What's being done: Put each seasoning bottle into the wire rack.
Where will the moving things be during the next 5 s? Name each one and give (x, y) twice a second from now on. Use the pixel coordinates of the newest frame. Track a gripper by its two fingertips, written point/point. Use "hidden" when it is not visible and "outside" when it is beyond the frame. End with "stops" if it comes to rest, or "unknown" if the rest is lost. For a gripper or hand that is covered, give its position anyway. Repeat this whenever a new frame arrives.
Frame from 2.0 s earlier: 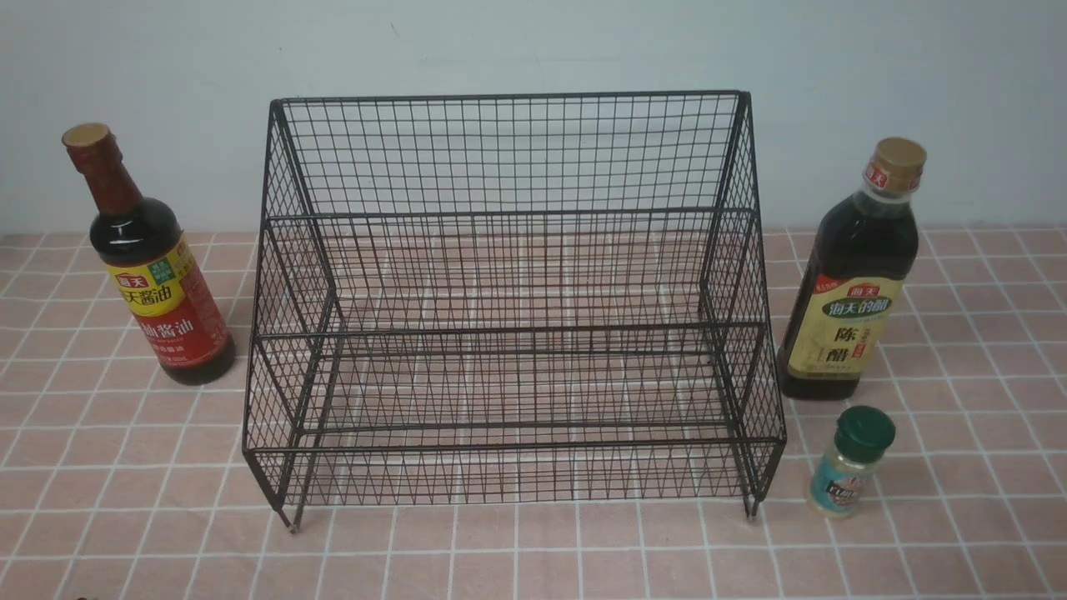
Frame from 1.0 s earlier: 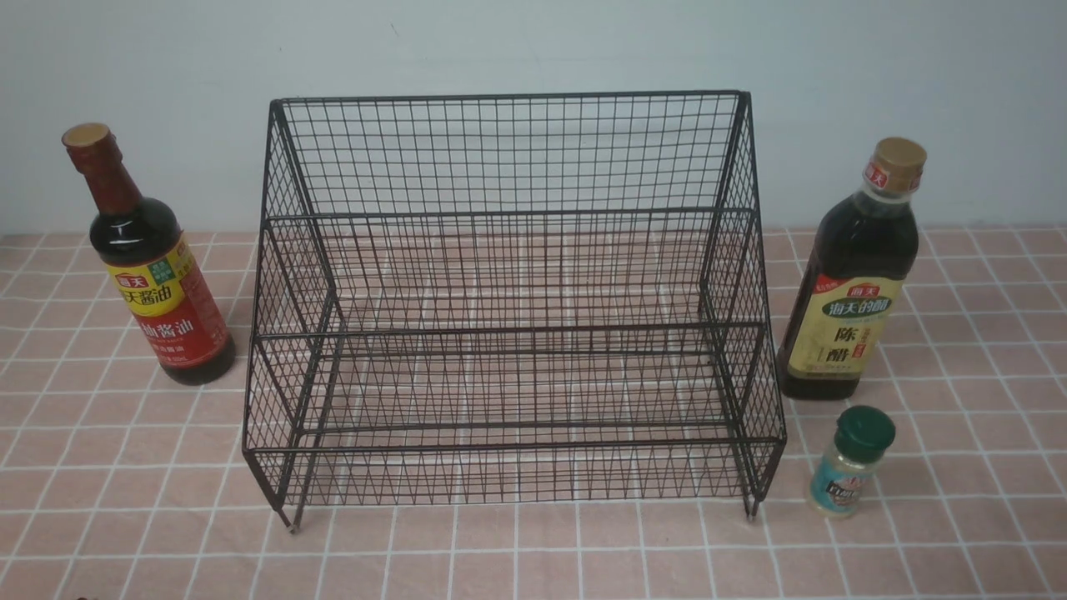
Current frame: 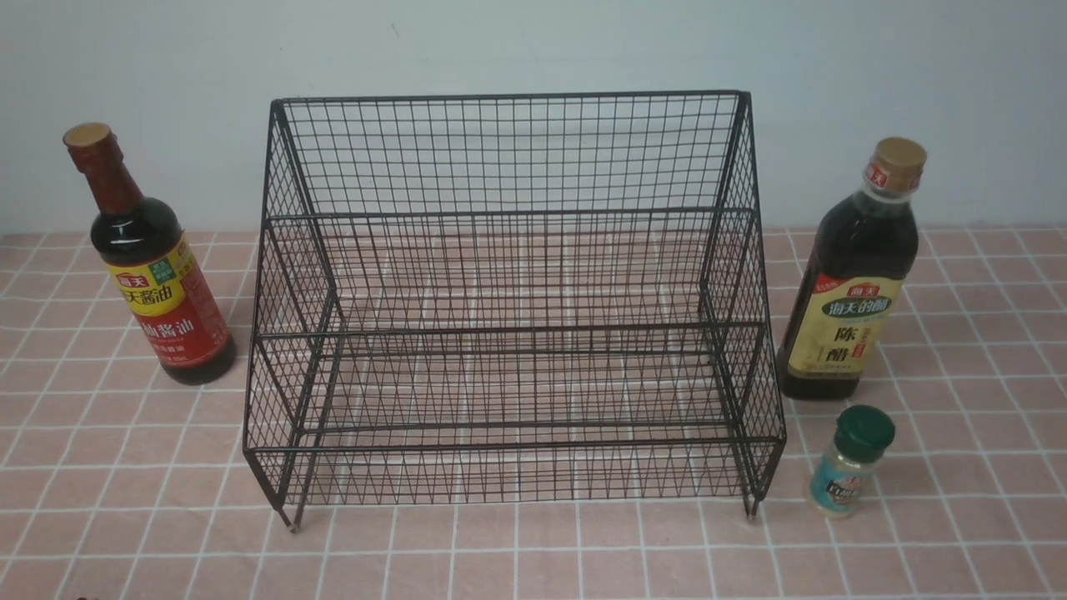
vinegar bottle with yellow label: (852, 275) (861, 267) (871, 258) (897, 205) (948, 37) (835, 139) (723, 241) (694, 271) (670, 266) stops
robot's right gripper: outside (991, 89)/(1034, 88) (835, 164)/(907, 157) (902, 71)/(953, 64) outside outside (677, 89)/(721, 85) (688, 130)/(739, 126) (793, 76)/(876, 63) (864, 377)/(946, 361) (858, 410)/(937, 405)

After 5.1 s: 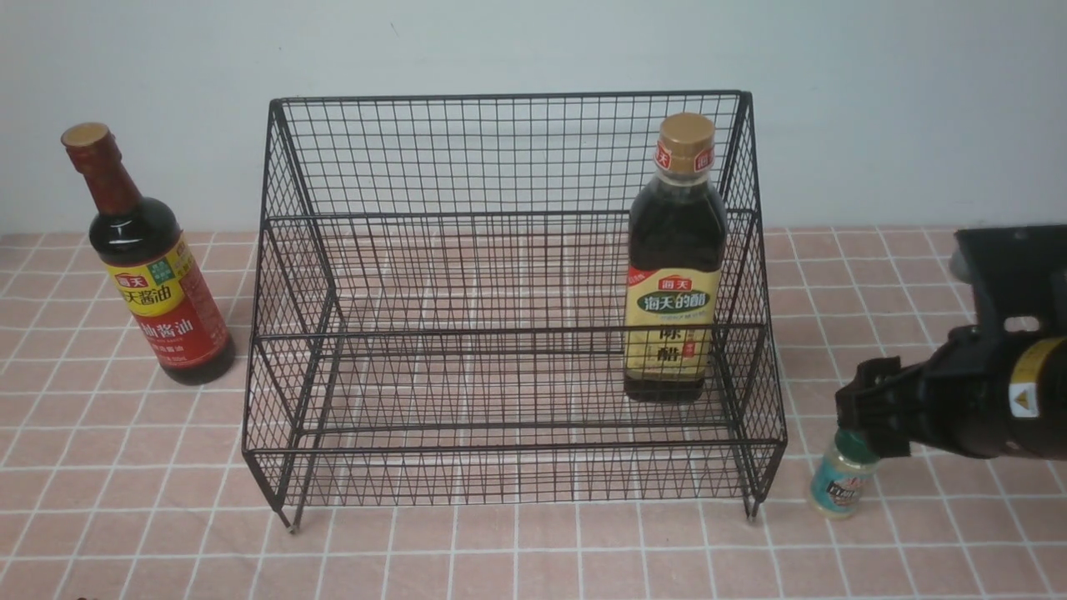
small spice jar with green cap: (852, 462) (852, 462) (877, 418) (878, 376) (791, 354) (737, 381) (732, 392) (716, 399) (707, 424) stops
robot's right gripper: (842, 408)/(919, 403) (817, 427)/(888, 417) (839, 435)/(887, 428) (895, 324)/(950, 325) (787, 308)/(836, 302) (728, 356)/(773, 344) (718, 364)/(761, 350) (694, 389)/(736, 371) (679, 394)/(728, 373) (674, 375)/(735, 348) (968, 93)/(998, 83)

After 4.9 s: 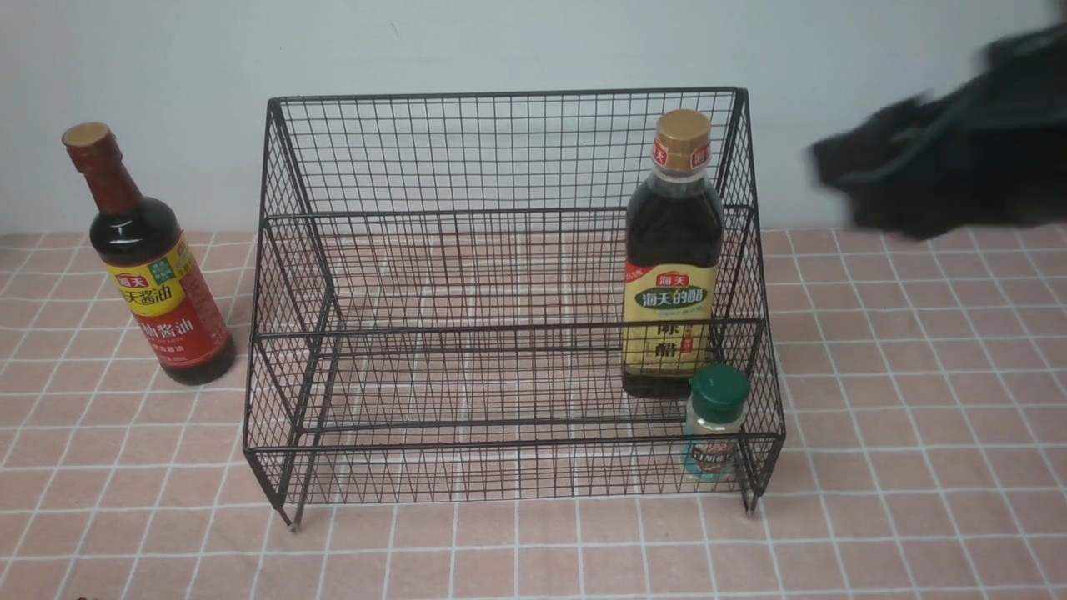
robot's right gripper: (805, 173)/(867, 150) outside outside outside outside outside stops

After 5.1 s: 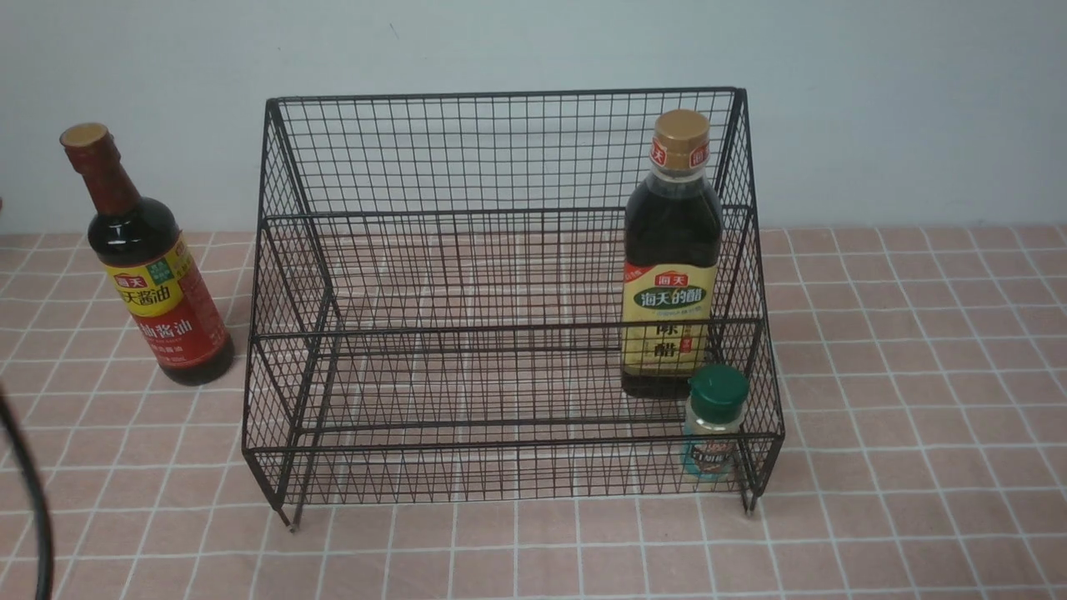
soy sauce bottle with red label: (152, 262) (152, 262) (152, 262) (152, 262) (152, 262) (149, 208) (84, 55) (206, 16) (342, 78) (375, 154) (395, 203)
robot's left gripper: outside outside/(22, 32) outside/(86, 82) (21, 133)/(104, 119) (69, 162)/(144, 152) (109, 142)/(155, 140) outside outside outside (345, 38)/(385, 46) (354, 86)/(396, 91)

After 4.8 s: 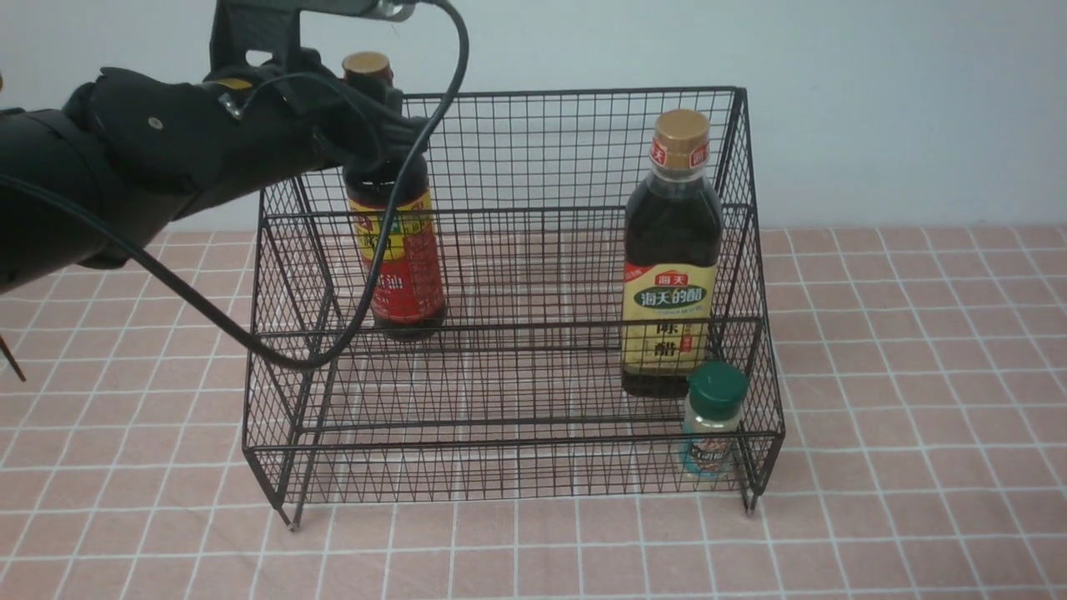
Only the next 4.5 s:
robot's left gripper: (359, 89)/(397, 96) (321, 26)/(386, 36) outside (168, 152)/(168, 152) (6, 129)/(6, 129) outside (74, 594)/(74, 594) outside stops

